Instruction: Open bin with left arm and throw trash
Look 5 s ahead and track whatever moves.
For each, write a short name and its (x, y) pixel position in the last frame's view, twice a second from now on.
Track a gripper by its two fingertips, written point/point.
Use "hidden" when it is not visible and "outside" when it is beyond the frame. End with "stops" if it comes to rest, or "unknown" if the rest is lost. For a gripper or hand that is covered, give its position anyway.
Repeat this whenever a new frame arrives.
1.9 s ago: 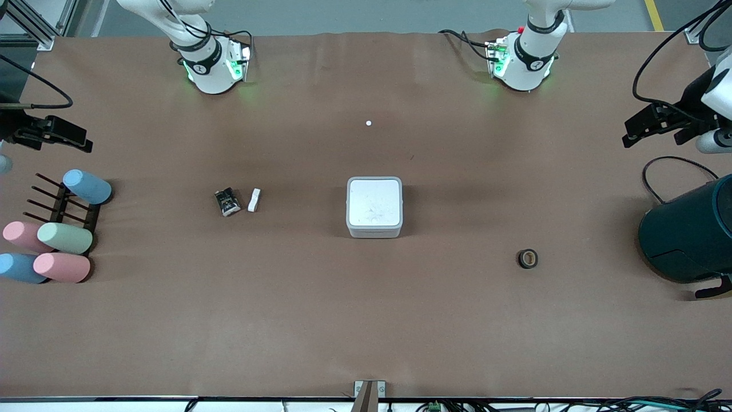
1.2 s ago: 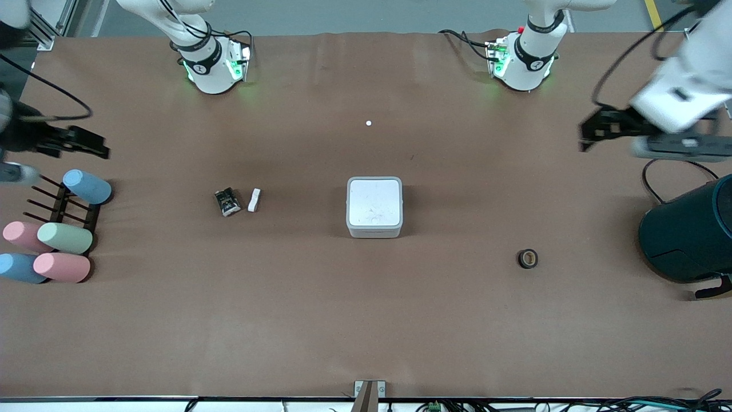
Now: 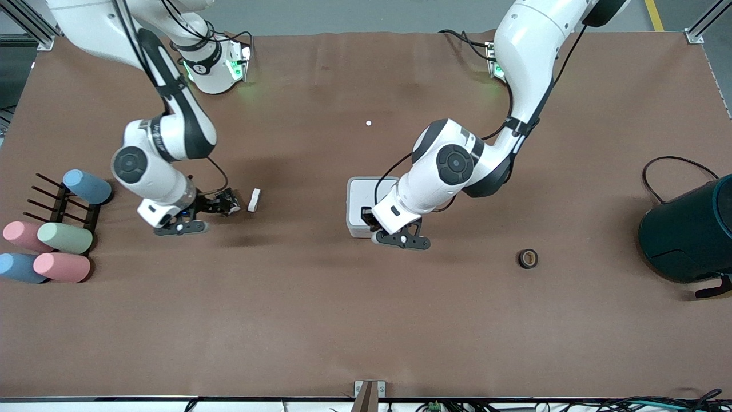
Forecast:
small black packet: (228, 203) (228, 203) (226, 205) (223, 208) (239, 207) (300, 200) (330, 202) (360, 203) (366, 205) stops
robot's left gripper: (370, 228)/(371, 228) (367, 227)/(367, 227) (377, 214)/(378, 214) (377, 213)/(377, 213) (428, 218)/(429, 218) (511, 254)/(522, 256) (515, 256)/(544, 266) (518, 255)/(543, 263) (513, 258)/(528, 264) (464, 246)/(481, 250) (387, 211)/(402, 212)
robot's right gripper: (197, 217)/(227, 213) (220, 209)/(249, 203) (220, 205)/(246, 200) (224, 206)/(234, 205) (223, 213)/(234, 215) (297, 205)/(308, 208) (353, 220)/(363, 222) (356, 209)/(367, 211) (352, 204)/(378, 208) (333, 208)/(362, 214) (247, 212)/(277, 222)

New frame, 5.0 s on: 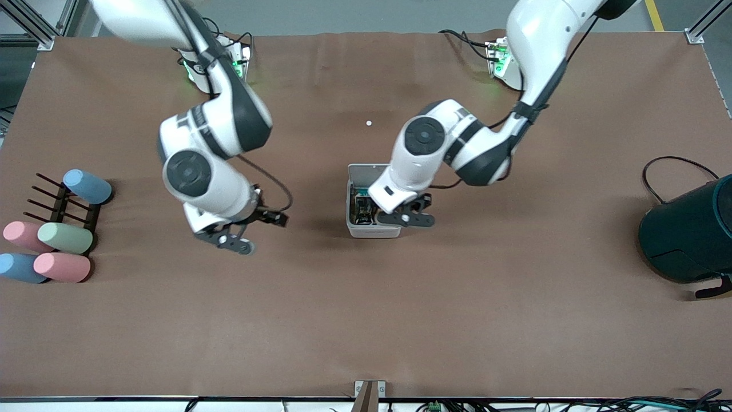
small white block: hidden (254, 200) (254, 200) (254, 200) (262, 197) (305, 200) (363, 206) (375, 205) stops
robot's left gripper: (388, 212)/(404, 213) (384, 212)/(401, 213) (397, 226)/(432, 225) (482, 233)/(522, 228) (564, 181)/(613, 177) (619, 138)/(671, 137) (624, 140)/(675, 140) (630, 146)/(680, 144) stops
robot's right gripper: (250, 212)/(279, 222) (227, 219)/(253, 227) (235, 204)/(260, 211) (248, 203)/(259, 206) (251, 205)/(257, 207) (296, 202)/(301, 206) (364, 211)/(367, 213) (372, 204)/(375, 206) (366, 201)/(380, 210) (366, 207)/(381, 216) (353, 214)/(369, 225)

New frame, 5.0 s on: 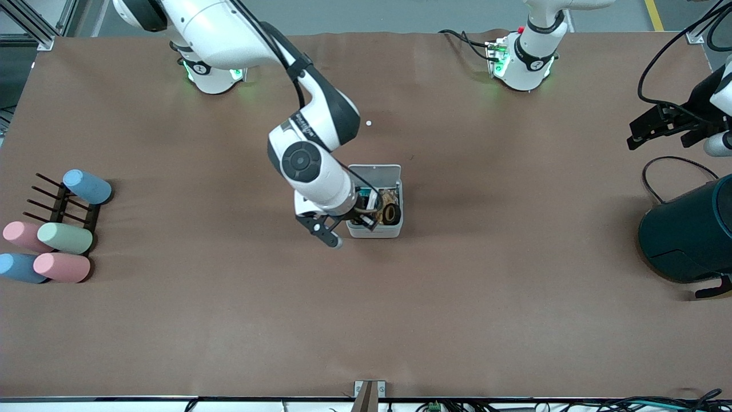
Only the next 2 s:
robot's right gripper: (355, 213)/(370, 225) (291, 201)/(308, 215) (134, 151)/(158, 162) (57, 123)/(94, 123) (43, 122)/(90, 121)

